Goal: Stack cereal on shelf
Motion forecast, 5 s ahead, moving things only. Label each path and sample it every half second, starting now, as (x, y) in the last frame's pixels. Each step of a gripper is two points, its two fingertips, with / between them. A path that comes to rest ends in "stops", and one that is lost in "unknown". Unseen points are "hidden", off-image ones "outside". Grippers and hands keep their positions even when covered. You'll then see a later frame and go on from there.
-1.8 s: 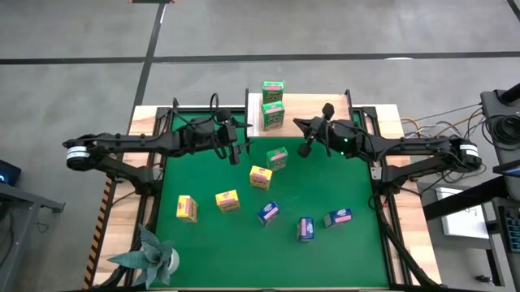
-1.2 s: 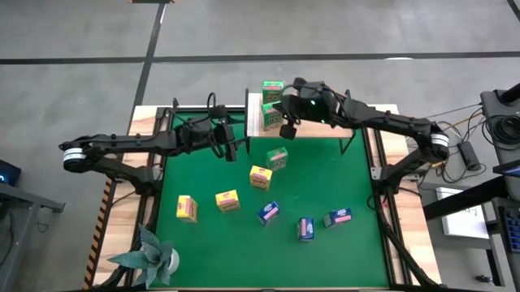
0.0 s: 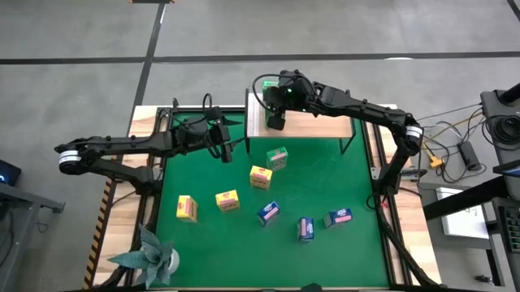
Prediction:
robot's right gripper: (265, 99)/(265, 99) (269, 109)/(269, 109) (273, 129)/(273, 129) (275, 120)/(275, 120) (272, 118)/(272, 118) (274, 118)/(274, 118) (295, 106)/(295, 106) (286, 103)/(286, 103) (284, 106)/(284, 106) stops

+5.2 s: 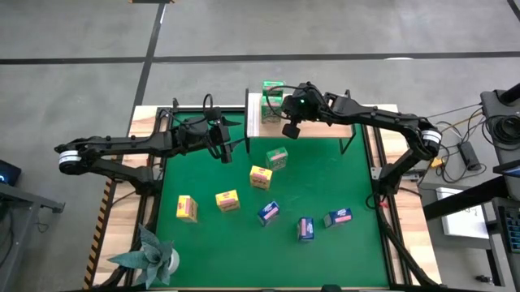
blue cereal box: (268, 213) (268, 213) (268, 213) (268, 213) (268, 213) (267, 214) (267, 214) (272, 207) (285, 165) (300, 115) (306, 97)
robot's right gripper: (283, 110)/(283, 110) (289, 110)/(289, 110) (279, 152)/(279, 152) (279, 190)/(279, 190) (271, 206)/(270, 196) (272, 215)/(268, 200) (272, 215)/(269, 204) (277, 210)/(275, 201) (287, 177)/(285, 168) (306, 115)/(306, 106) (311, 93)/(311, 87)

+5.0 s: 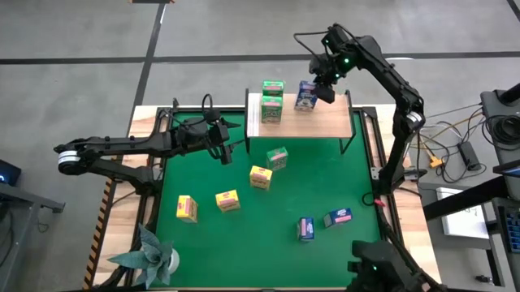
robot's left gripper: (242, 126)/(245, 139) (242, 125)/(246, 138) (242, 125)/(246, 138) (242, 125)/(246, 138) (242, 125)/(246, 138) (242, 125)/(246, 138) (242, 125)/(246, 138) (242, 126)/(245, 139) (244, 142)/(247, 154) (246, 157)/(248, 170) (243, 172)/(244, 185)
robot's right gripper: (311, 93)/(311, 87) (306, 94)/(307, 87) (304, 98)/(305, 88) (306, 90)/(309, 81) (304, 103)/(304, 99) (311, 99)/(311, 99) (311, 97)/(311, 97) (306, 104)/(306, 104) (287, 131)/(287, 131) (278, 143)/(278, 143) (276, 147)/(276, 147)

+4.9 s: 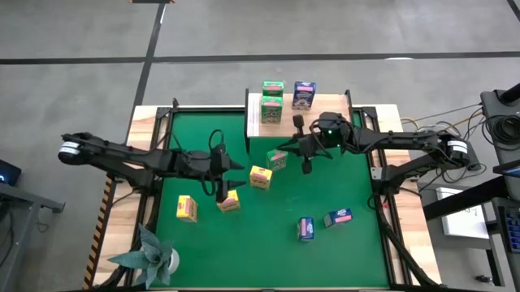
robot's left gripper: (245, 170)/(246, 183) (230, 189)/(233, 201) (223, 189)/(226, 204) (226, 192)/(229, 207) (227, 190)/(229, 206) (227, 190)/(228, 207) (229, 193)/(231, 209) (232, 195)/(234, 209) (237, 197)/(238, 208) (253, 182)/(251, 195) (249, 162)/(249, 175)
robot's right gripper: (276, 147)/(276, 147) (277, 148)/(277, 148) (277, 148)/(277, 148) (277, 148)/(277, 148) (276, 148)/(276, 148) (276, 147)/(276, 147) (276, 147)/(276, 147) (277, 148)/(277, 148) (283, 148)/(283, 148) (295, 154)/(295, 154) (301, 157)/(301, 157)

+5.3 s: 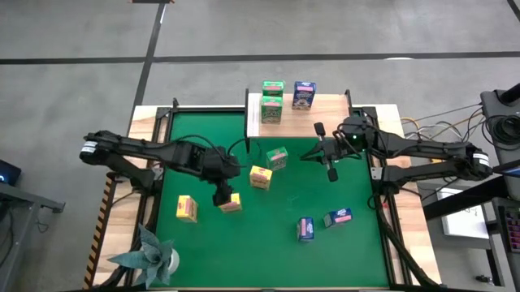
yellow cereal box: (230, 203) (230, 203) (230, 203) (230, 203) (229, 203) (232, 202) (258, 169) (285, 136) (305, 116) (311, 114) (311, 113)
robot's left gripper: (233, 175)/(235, 191) (228, 190)/(229, 209) (229, 192)/(230, 210) (229, 193)/(230, 205) (230, 194)/(231, 204) (232, 195)/(233, 203) (256, 163)/(256, 173) (275, 120)/(278, 129) (300, 112)/(303, 120) (311, 112)/(313, 120) (308, 110)/(311, 118)
robot's right gripper: (299, 158)/(299, 158) (298, 159)/(298, 159) (298, 159)/(298, 159) (298, 159)/(298, 159) (298, 159)/(298, 159) (299, 159)/(299, 159) (315, 157)/(315, 157) (318, 160)/(318, 160) (320, 161)/(320, 161) (327, 163)/(327, 163) (329, 163)/(329, 163)

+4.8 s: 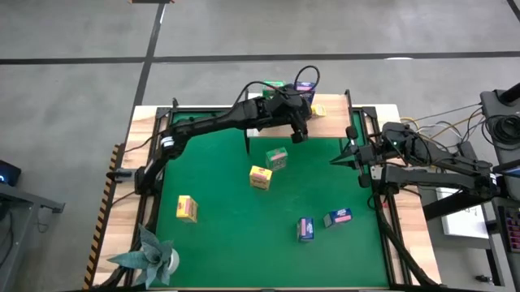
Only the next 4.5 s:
yellow cereal box: (310, 112) (313, 114) (307, 117) (301, 120) stops
robot's left gripper: (308, 108)/(311, 116) (309, 111)/(311, 120) (310, 106)/(313, 117) (309, 104)/(314, 118) (309, 104)/(313, 118) (304, 111)/(306, 127) (280, 125)/(283, 141) (254, 130)/(257, 145) (247, 132)/(251, 146) (250, 132)/(254, 147)
robot's right gripper: (329, 163)/(329, 163) (329, 163)/(329, 162) (329, 161)/(329, 161) (325, 161)/(325, 161) (321, 160)/(321, 160) (317, 152)/(317, 152) (303, 147)/(303, 147) (295, 135)/(295, 135) (295, 121)/(295, 116) (295, 125)/(292, 112)

